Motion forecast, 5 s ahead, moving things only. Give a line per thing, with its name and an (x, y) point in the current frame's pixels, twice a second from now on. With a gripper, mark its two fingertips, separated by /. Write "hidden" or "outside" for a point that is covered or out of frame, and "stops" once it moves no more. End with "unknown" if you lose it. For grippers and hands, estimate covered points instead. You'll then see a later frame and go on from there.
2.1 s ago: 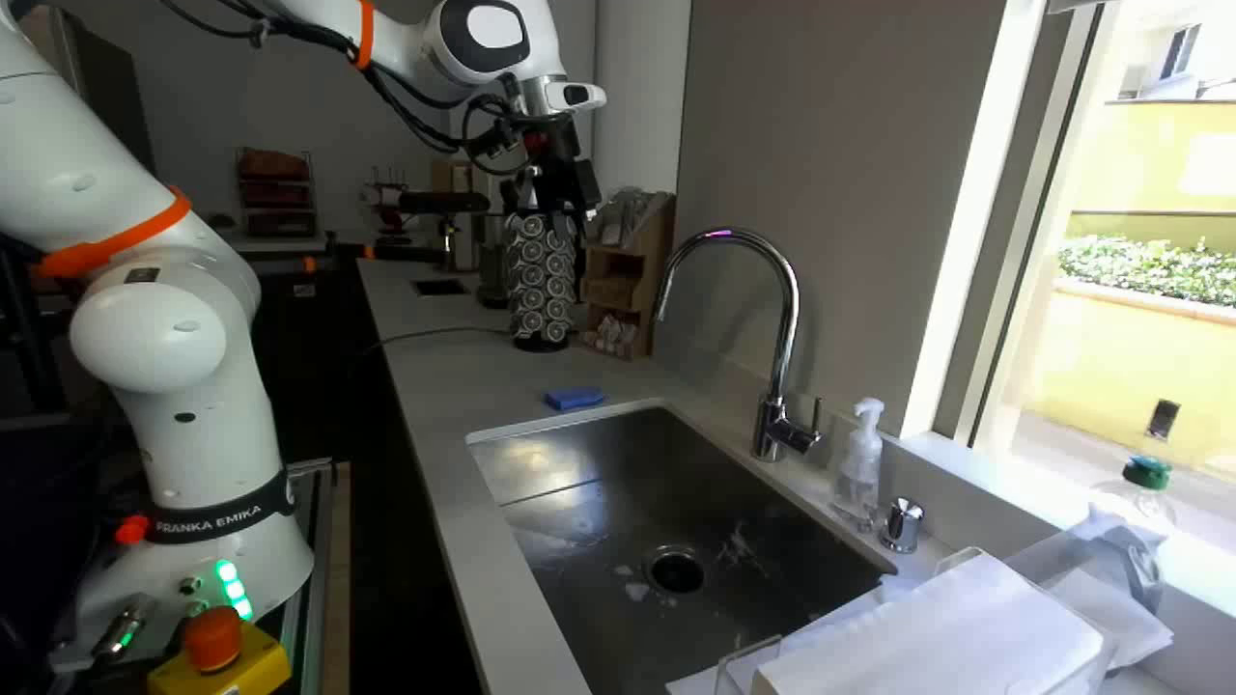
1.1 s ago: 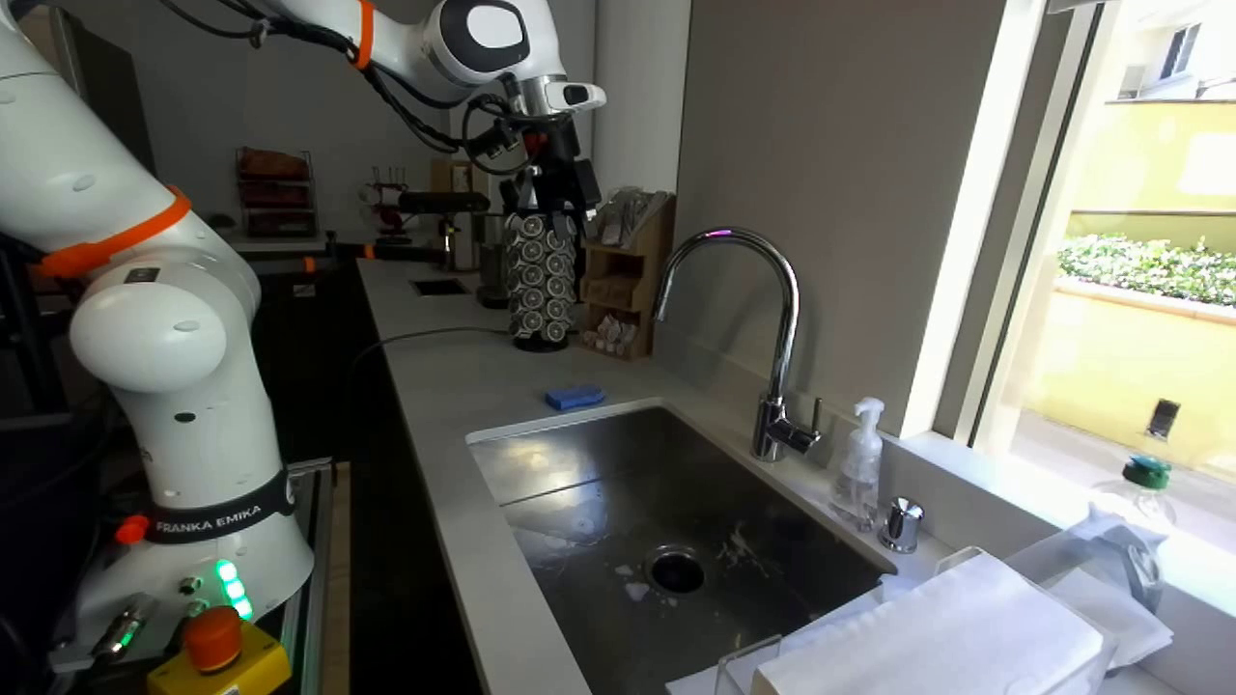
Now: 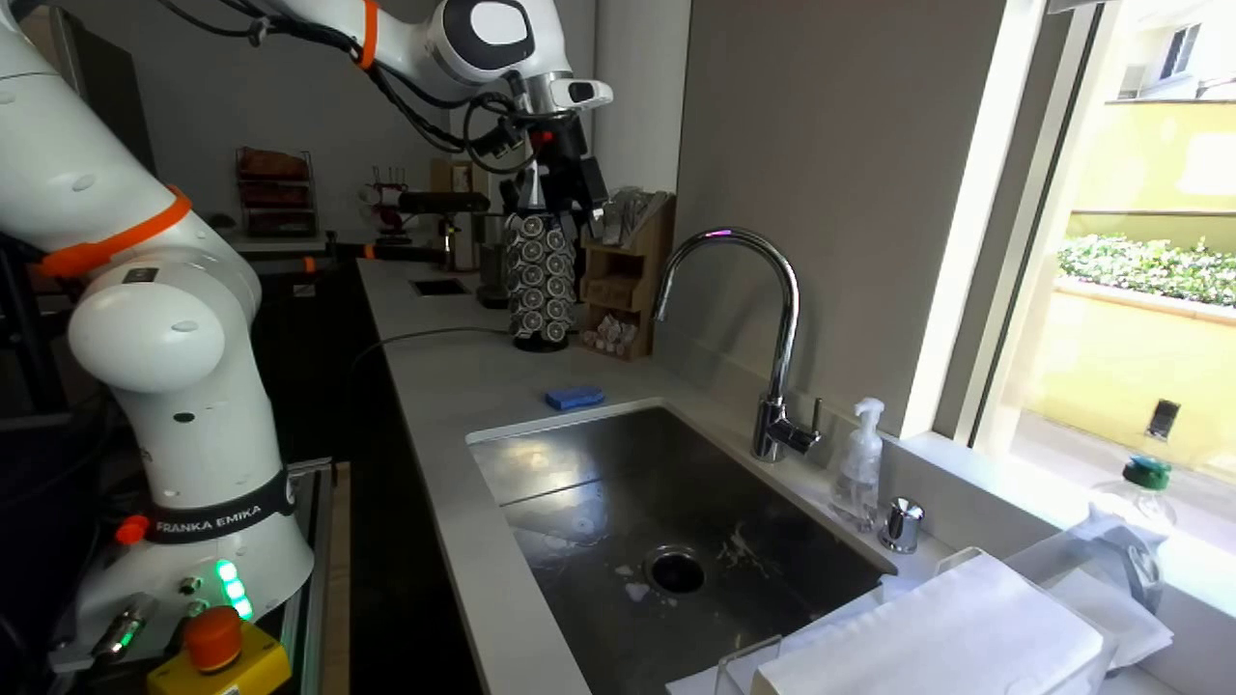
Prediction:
gripper: (600, 237)/(573, 240) (656, 234)/(629, 234) (670, 235)/(641, 234) (692, 246)/(665, 246) (792, 315)/(763, 309) (819, 402)/(793, 381) (828, 402)/(802, 381) (874, 482)/(837, 450) (917, 530)/(874, 489) (933, 548)/(886, 506) (955, 585)/(899, 543)

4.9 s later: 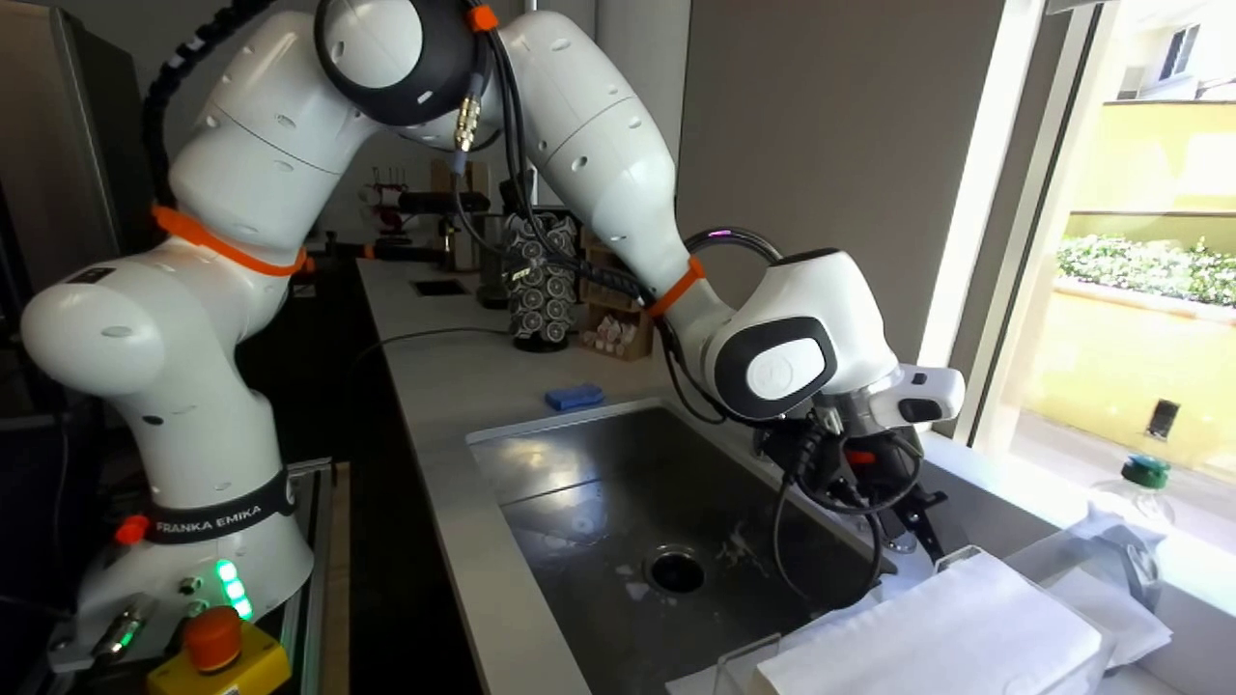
white paper towel: (1072, 595) (1072, 595) (1072, 595) (1072, 595) (1072, 595) (1067, 586) (1052, 555) (1000, 512) (906, 492) (801, 491) (744, 498)
gripper: (951, 579)/(897, 537) (968, 613)/(909, 570) (977, 633)/(916, 590) (973, 649)/(913, 604) (967, 651)/(928, 621) (953, 639)/(948, 635) (963, 599)/(959, 596) (919, 533)/(914, 531) (829, 497)/(825, 494) (741, 477)/(738, 474) (686, 483)/(683, 480)

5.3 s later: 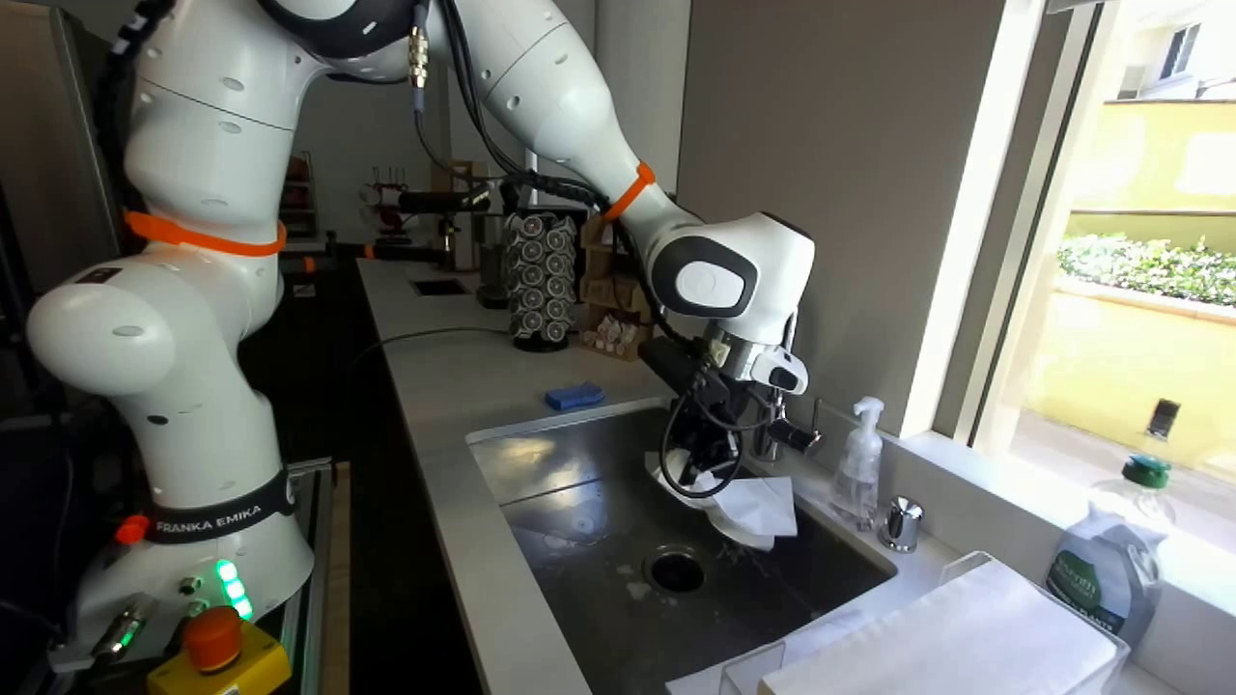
white paper towel: (734, 504) (717, 523) (713, 539) (724, 547) (752, 564) (766, 571) (756, 561) (745, 547) (748, 543) (769, 559) (791, 578)
gripper: (685, 485)/(683, 482) (674, 509)/(671, 506) (678, 530)/(675, 527) (692, 542)/(689, 539) (712, 563)/(709, 560) (737, 575)/(734, 572) (726, 564)/(724, 562) (720, 540)/(717, 537) (727, 538)/(724, 535) (751, 550)/(748, 548) (780, 572)/(777, 570)

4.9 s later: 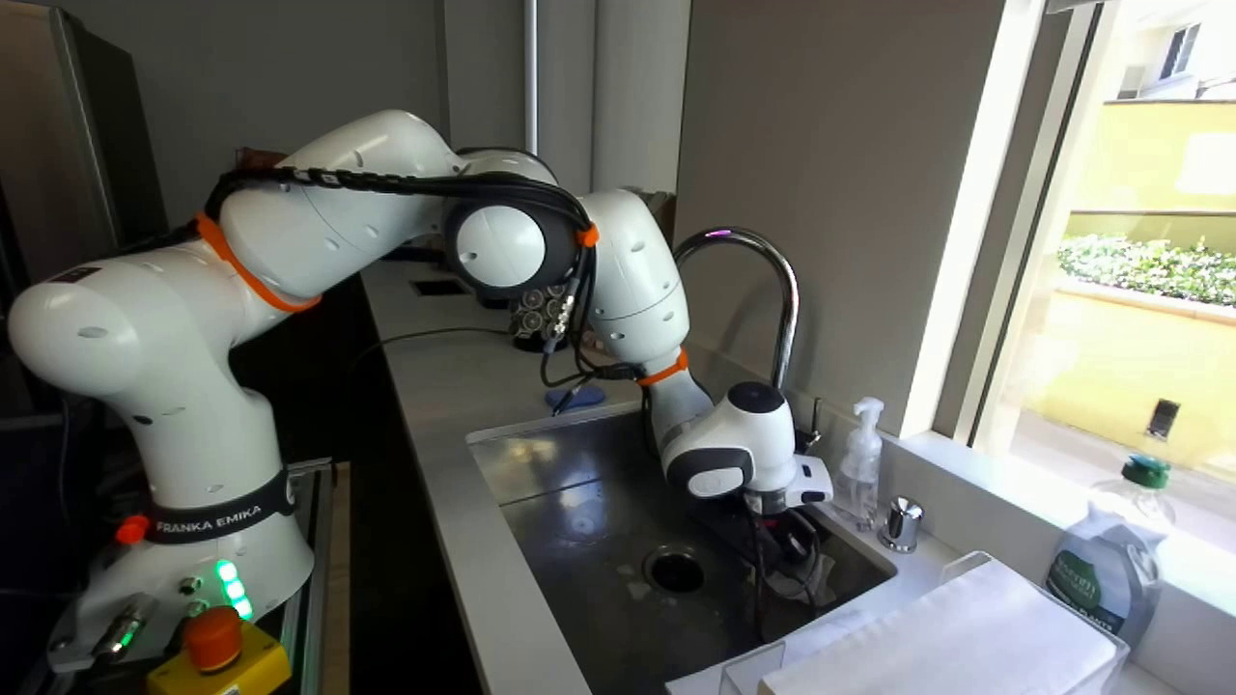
white paper towel: (788, 575) (811, 595) (805, 597) (790, 587) (774, 571) (762, 557) (754, 550) (777, 575) (806, 595) (809, 595) (804, 584)
gripper: (775, 569)/(772, 566) (800, 594)/(796, 592) (794, 596)/(791, 593) (774, 576)/(770, 573) (752, 557)/(749, 555) (740, 547)/(738, 545) (729, 536)/(726, 534) (746, 553)/(744, 551) (792, 600)/(789, 597) (784, 587)/(781, 584) (782, 569)/(779, 566)

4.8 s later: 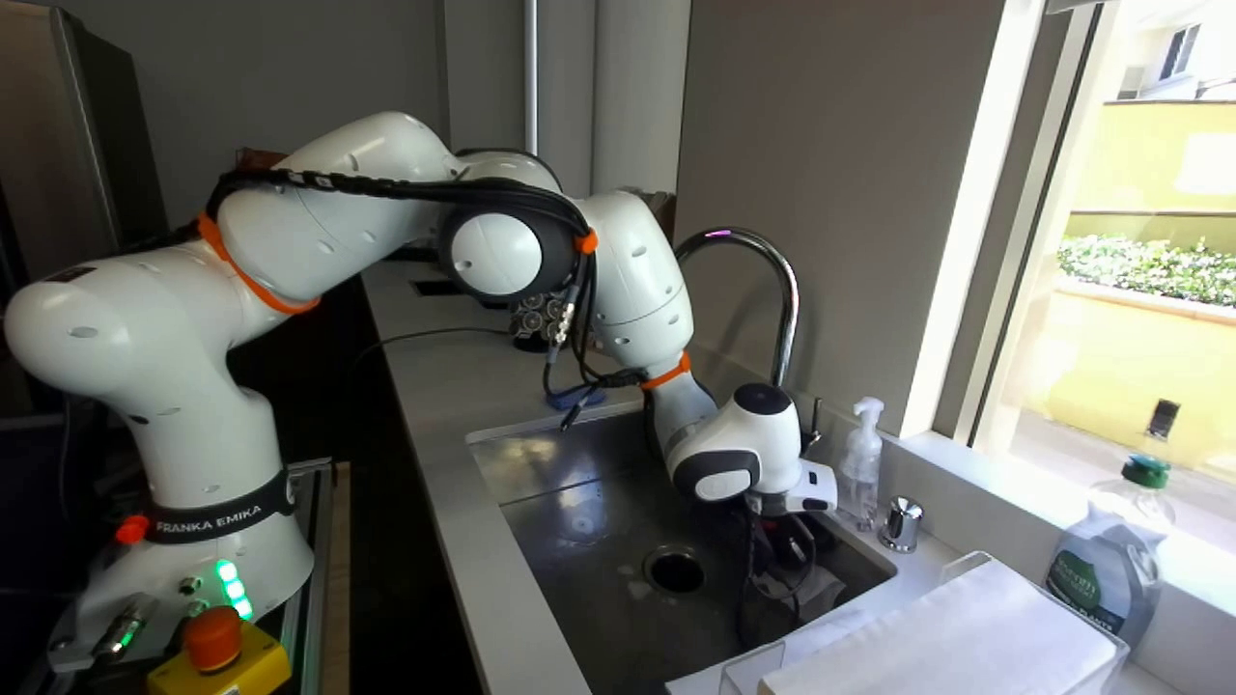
white paper towel: (800, 589) (811, 576) (818, 559) (823, 543) (838, 526) (895, 518) (957, 528) (997, 558) (986, 576) (919, 586) (896, 589)
gripper: (778, 571)/(775, 568) (774, 557)/(771, 555) (768, 522)/(765, 520) (785, 502)/(782, 500) (810, 483)/(808, 481) (866, 457)/(863, 454) (895, 475)/(893, 472) (924, 503)/(922, 499) (935, 537)/(921, 514) (948, 553)/(920, 504) (932, 526)/(901, 479)

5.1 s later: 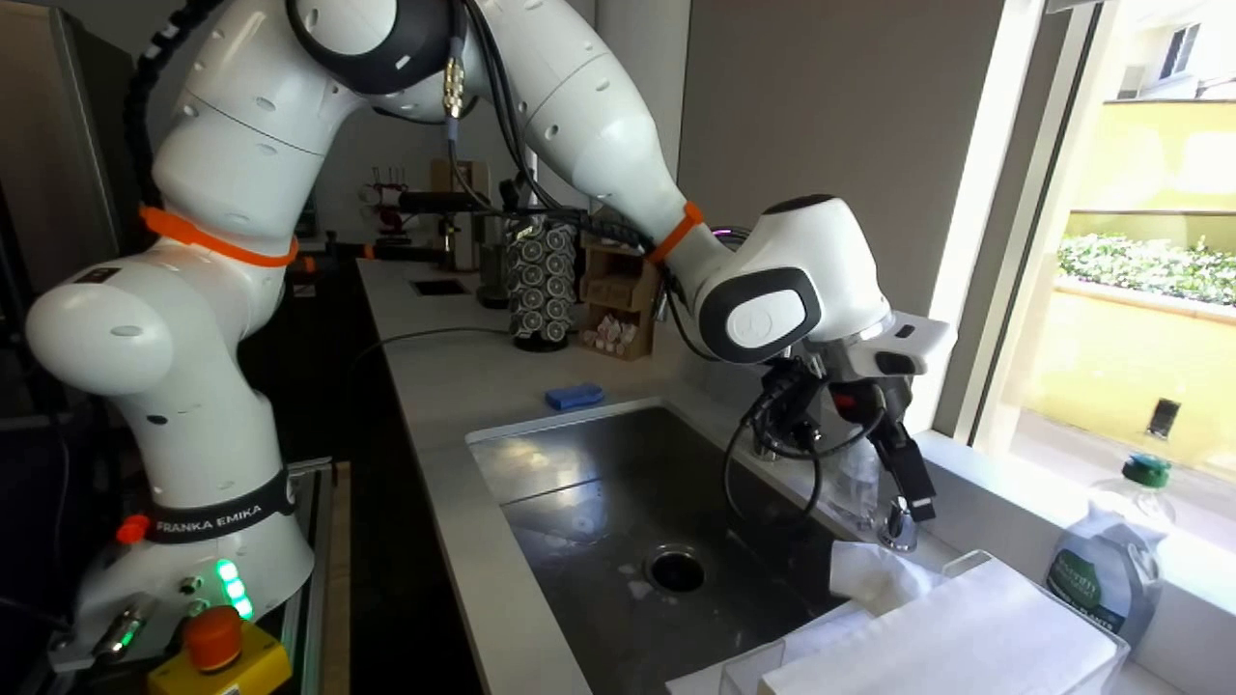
gripper: (923, 517)/(893, 472) (803, 429)/(772, 394) (728, 368)/(694, 340) (718, 358)/(683, 332) (691, 301)/(652, 279) (678, 286)/(640, 266) (688, 284)/(652, 267) (695, 288)/(664, 274) (691, 285)/(664, 275) (686, 288)/(661, 280) (713, 302)/(687, 293)

